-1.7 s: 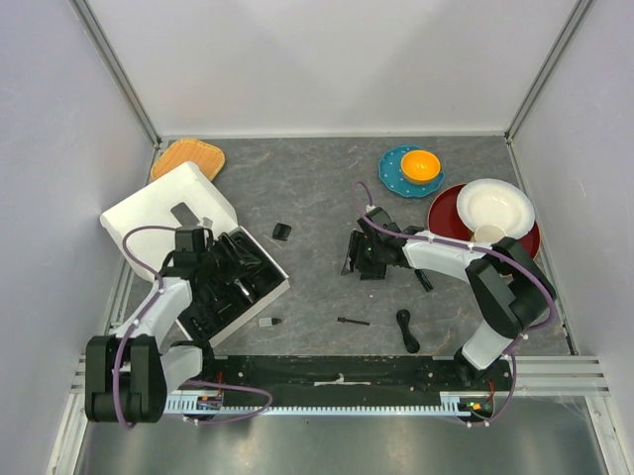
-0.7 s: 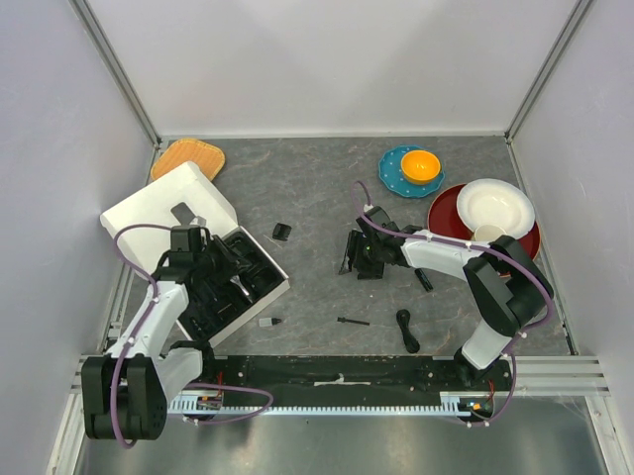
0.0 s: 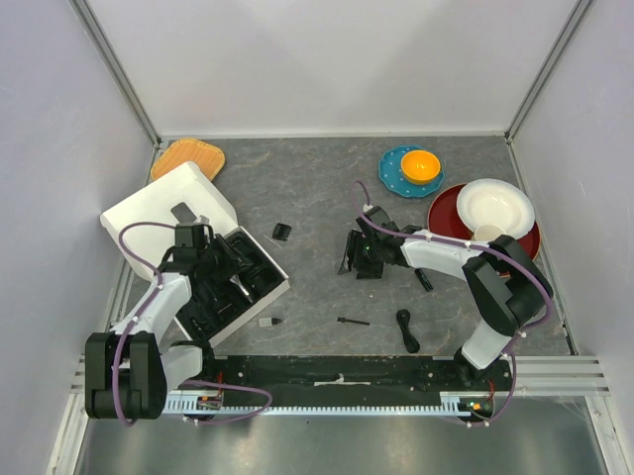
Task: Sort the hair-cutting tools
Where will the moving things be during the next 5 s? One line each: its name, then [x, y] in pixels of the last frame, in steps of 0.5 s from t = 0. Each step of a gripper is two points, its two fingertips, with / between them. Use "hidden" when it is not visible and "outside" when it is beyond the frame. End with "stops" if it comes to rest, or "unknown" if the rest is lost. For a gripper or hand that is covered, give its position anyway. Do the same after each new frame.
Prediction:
black comb attachment: [281, 232] [281, 232] [281, 232] [281, 232] [281, 232] [281, 232] [281, 233] [280, 236] [278, 247] [278, 247] [257, 245]
robot's left gripper: [248, 264]/[251, 262] [246, 261]/[250, 257] [236, 241]/[248, 231] [234, 246]/[248, 233] [225, 247]/[239, 233] [227, 247]/[241, 234] [240, 248]/[252, 235] [257, 237]/[264, 229] [275, 241]/[278, 238] [276, 242]/[276, 242] [259, 240]/[259, 240]
robot's right gripper: [340, 273]/[357, 277] [338, 274]/[356, 276] [305, 244]/[326, 233] [291, 243]/[304, 224] [279, 239]/[290, 219] [282, 234]/[289, 222] [290, 235]/[298, 222] [281, 250]/[285, 234] [279, 258]/[283, 242] [279, 258]/[282, 242] [278, 250]/[291, 227]

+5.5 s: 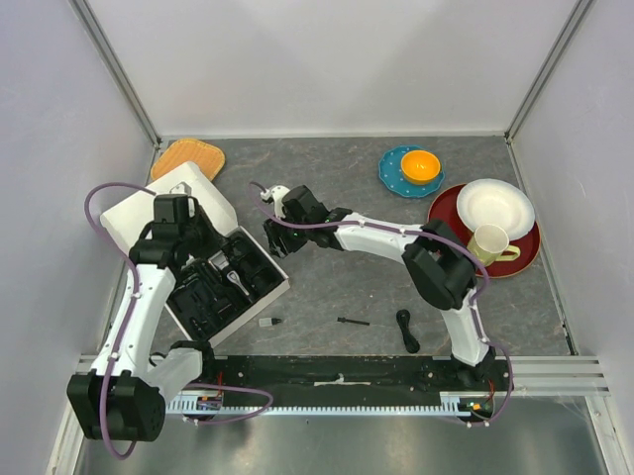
white box with black tray: [196, 251] [196, 252] [195, 252] [199, 251] [224, 242] [255, 232] stops
black comb attachment: hidden hidden hidden hidden [227, 245] [259, 233] [279, 225] [283, 224] [284, 224] stops
robot's left gripper: [225, 240]/[225, 240] [220, 243]/[220, 243] [218, 243]/[218, 243] [220, 243]/[220, 243] [232, 243]/[232, 243] [267, 233]/[267, 233] [287, 223]/[287, 223] [290, 222]/[290, 222] [289, 221]/[289, 221] [291, 224]/[291, 224] [289, 229]/[289, 229]
robot's right gripper: [270, 252]/[283, 242] [258, 247]/[270, 239] [254, 252]/[263, 247] [261, 248]/[261, 248] [285, 243]/[285, 242] [313, 242]/[322, 240] [318, 226]/[336, 223] [328, 236]/[346, 234] [332, 235]/[349, 234] stops

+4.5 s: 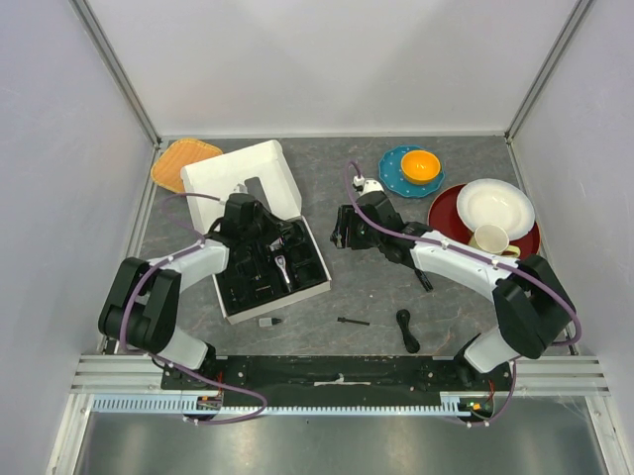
black comb attachment: [284, 228] [286, 229] [290, 231] [294, 234] stops
robot's left gripper: [291, 225]/[291, 225] [290, 229]/[290, 229] [288, 233]/[294, 227] [286, 225]/[288, 223] [293, 229]/[293, 229] [293, 222]/[297, 220] [260, 200]/[274, 192] [213, 241]/[234, 227] [201, 241]/[224, 228] [187, 238]/[208, 223] [186, 241]/[206, 226]
robot's right gripper: [333, 237]/[350, 236] [332, 240]/[349, 239] [331, 240]/[349, 239] [331, 240]/[348, 240] [331, 240]/[349, 240] [332, 242]/[350, 241] [318, 260]/[337, 253] [296, 312]/[316, 309] [272, 299]/[289, 313] [259, 309]/[272, 321] [260, 309]/[274, 323]

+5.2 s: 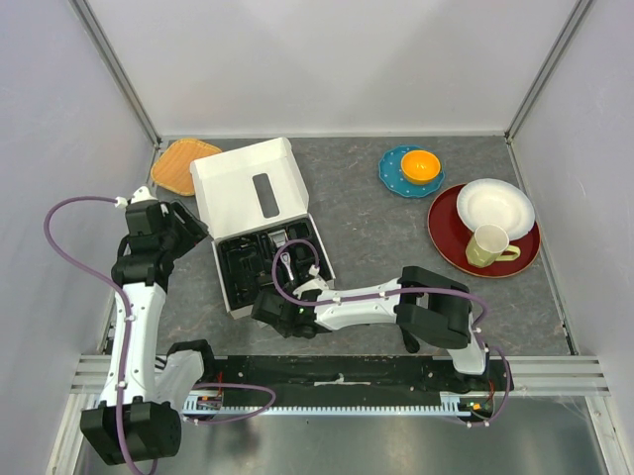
small oil bottle: [269, 322] [272, 320] [268, 309] [244, 291] [233, 295] hidden hidden hidden [234, 292] stops
robot's left gripper: [184, 240]/[204, 225] [184, 241]/[204, 225] [193, 236]/[211, 222] [201, 236]/[219, 224] [192, 240]/[211, 227] stops
robot's right gripper: [265, 312]/[275, 321] [271, 318]/[276, 321] [279, 304]/[284, 306] [234, 289]/[239, 288] [230, 287]/[235, 284] [232, 288]/[237, 285] [227, 298]/[243, 286] [238, 292]/[241, 290] [238, 288]/[238, 288] [237, 284]/[237, 284] [238, 278]/[238, 278]

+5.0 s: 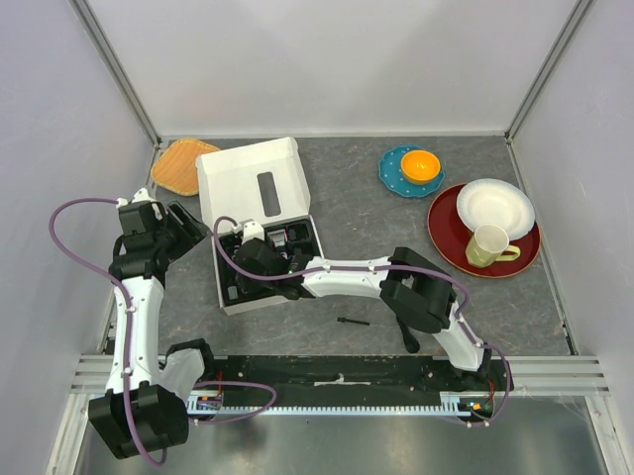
robot's right gripper: [238, 278]/[238, 278] [234, 281]/[234, 281] [234, 282]/[234, 282] [228, 281]/[234, 277] [225, 283]/[236, 275] [227, 281]/[228, 280] [227, 280]/[227, 280] [235, 269]/[250, 262] [322, 291]/[343, 274] [346, 323]/[360, 302] [348, 327]/[357, 309]

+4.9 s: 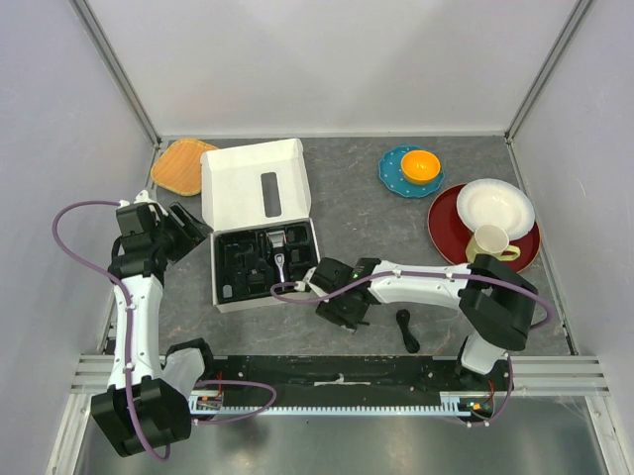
white box with black tray: [262, 226] [262, 226] [262, 226] [262, 226] [262, 226] [262, 226] [272, 221] stops
black comb attachment: [296, 235] [296, 235] [296, 235] [296, 235] [296, 235] hidden hidden hidden [308, 229] stops
small oil bottle: [227, 289] [227, 289] [227, 289] [227, 289] [227, 289] [227, 289] [236, 284] [239, 284] stops
thin black cleaning brush: [353, 321] [354, 319] [355, 317] [351, 303] [326, 265] [298, 249] [290, 247] hidden hidden hidden hidden
robot's left gripper: [192, 243]/[210, 229] [193, 244]/[210, 229] [192, 244]/[210, 229] [192, 243]/[210, 229] [188, 246]/[206, 230] [199, 272]/[213, 254] [221, 267]/[231, 254] [219, 254]/[231, 242] [203, 248]/[220, 237] [188, 252]/[206, 240] [188, 252]/[206, 240]
robot's right gripper: [348, 329]/[358, 310] [350, 321]/[353, 316] [352, 314]/[352, 314] [348, 300]/[348, 300] [325, 260]/[325, 260] [286, 251]/[286, 251] [278, 252]/[278, 252] [262, 266]/[262, 266] [252, 272]/[252, 272] stops

